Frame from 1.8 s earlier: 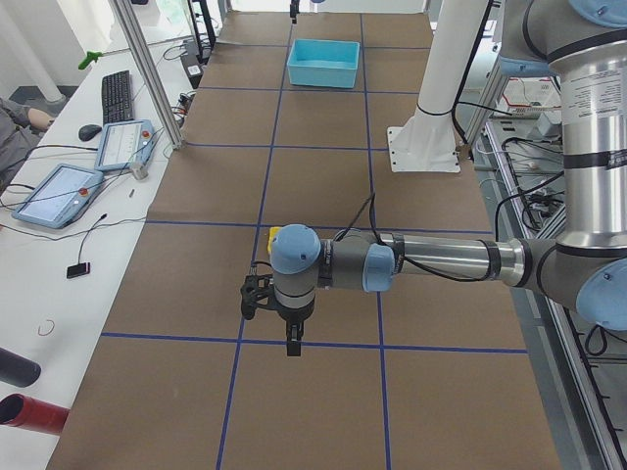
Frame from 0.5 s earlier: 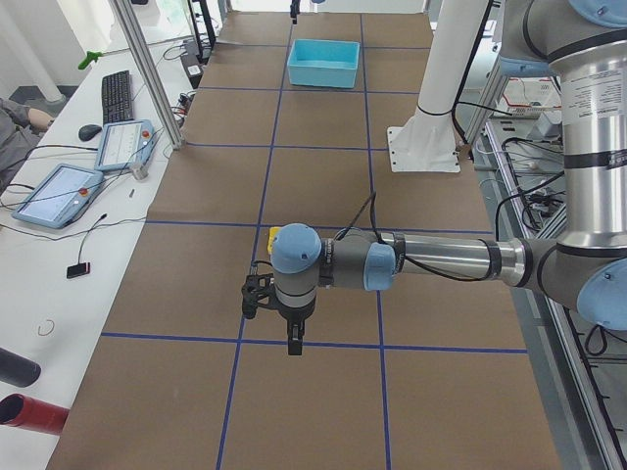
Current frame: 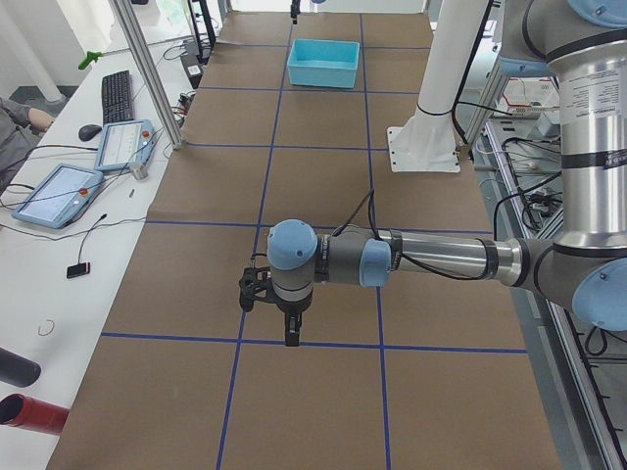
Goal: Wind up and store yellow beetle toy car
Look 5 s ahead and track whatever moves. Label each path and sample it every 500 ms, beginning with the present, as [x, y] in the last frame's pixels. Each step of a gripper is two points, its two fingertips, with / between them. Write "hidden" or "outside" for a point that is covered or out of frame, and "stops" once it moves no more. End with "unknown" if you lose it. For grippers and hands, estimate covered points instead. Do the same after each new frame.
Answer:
left gripper: [292, 346]/[292, 337] [280, 304]/[287, 291] [268, 261]/[282, 244] [270, 242]/[291, 230] [275, 228]/[303, 221] [273, 222]/[305, 219] [264, 227]/[294, 224] [258, 232]/[286, 229] [261, 236]/[289, 233] [265, 236]/[290, 233] [268, 230]/[287, 229]

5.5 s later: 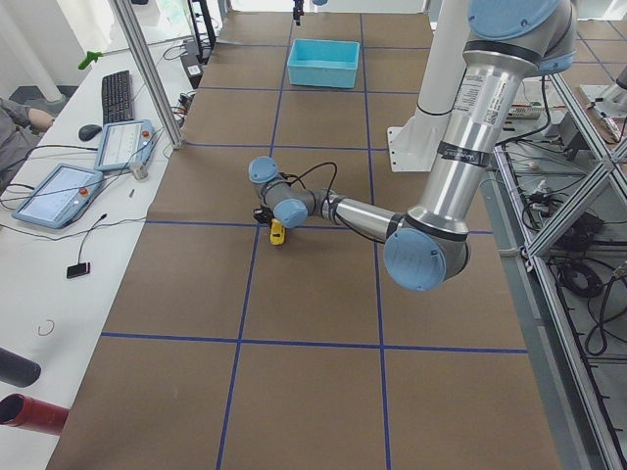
yellow beetle toy car: [277, 230] [277, 233] [277, 235] [276, 244] [275, 258] [274, 271] [272, 286] [269, 297] [275, 286] [281, 274] [287, 262]
left gripper: [271, 224]/[284, 224] [271, 227]/[284, 227] [271, 229]/[284, 229] [271, 238]/[283, 238] [269, 252]/[282, 252] [268, 265]/[280, 265] [266, 280]/[279, 280] [264, 291]/[277, 291] [263, 304]/[279, 304] [263, 316]/[282, 316] [263, 329]/[284, 329]

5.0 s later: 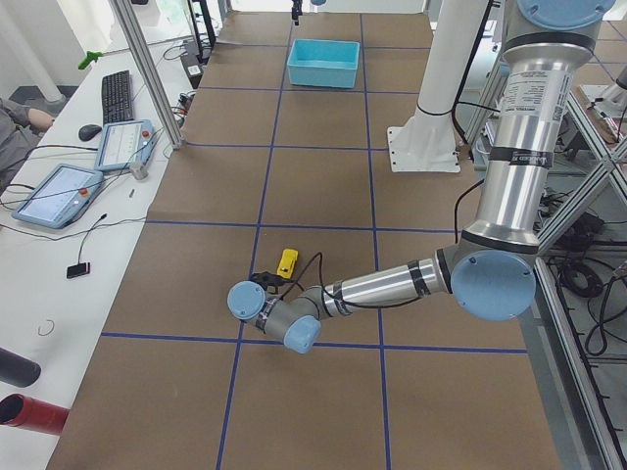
yellow beetle toy car: [287, 262] [301, 218] [315, 174] [325, 142] stops
left gripper: [263, 329]/[284, 329] [254, 317]/[277, 316] [244, 306]/[270, 303] [238, 297]/[262, 291] [237, 295]/[252, 284] [235, 302]/[242, 287] [237, 302]/[240, 286] [250, 310]/[252, 293] [269, 331]/[270, 314] [283, 343]/[283, 325] [289, 347]/[289, 328]
right gripper: [297, 25]/[297, 23] [296, 25]/[296, 23] [296, 25]/[296, 23] [296, 25]/[296, 22] [294, 24]/[294, 21] [291, 27]/[291, 24] [288, 34]/[291, 29] [295, 51]/[293, 44] [309, 75]/[297, 68] [326, 102]/[309, 94] [336, 119]/[318, 112]

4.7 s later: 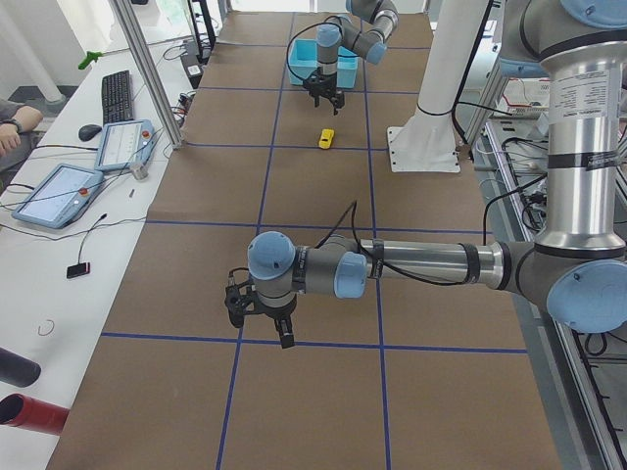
yellow beetle toy car: [326, 138] [327, 139] [328, 140] [328, 141] [324, 122] [322, 102] [325, 76] [329, 50] [328, 48] [326, 56] [324, 63]
left gripper: [288, 347]/[288, 328] [289, 347]/[289, 329] [290, 348]/[290, 329] [291, 349]/[291, 330] [290, 347]/[290, 328] [289, 345]/[289, 327] [288, 344]/[288, 325] [287, 342]/[287, 324] [286, 338]/[286, 320] [286, 334]/[286, 316] [286, 331]/[286, 313]
right gripper: [335, 115]/[316, 107] [336, 123]/[319, 116] [337, 132]/[322, 126] [338, 139]/[324, 135] [333, 119]/[322, 115] [330, 97]/[320, 94] [332, 71]/[323, 69] [334, 44]/[325, 44] [333, 43]/[324, 42] [331, 52]/[321, 51] [330, 57]/[319, 56]

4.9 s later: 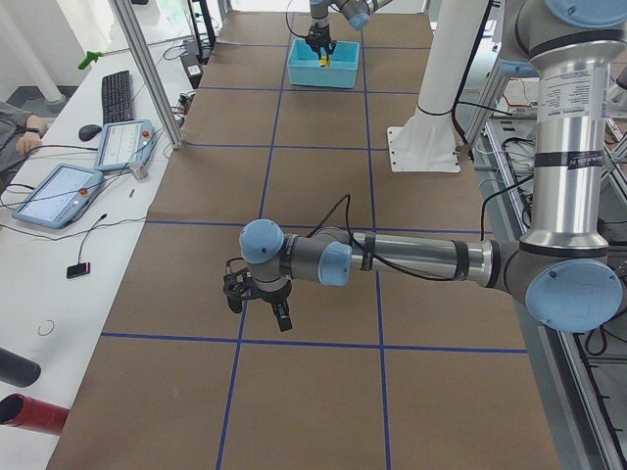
left gripper: [285, 330]/[285, 312] [288, 332]/[288, 314] [291, 334]/[291, 316] [295, 336]/[295, 319] [301, 338]/[301, 321] [307, 341]/[307, 323] stops

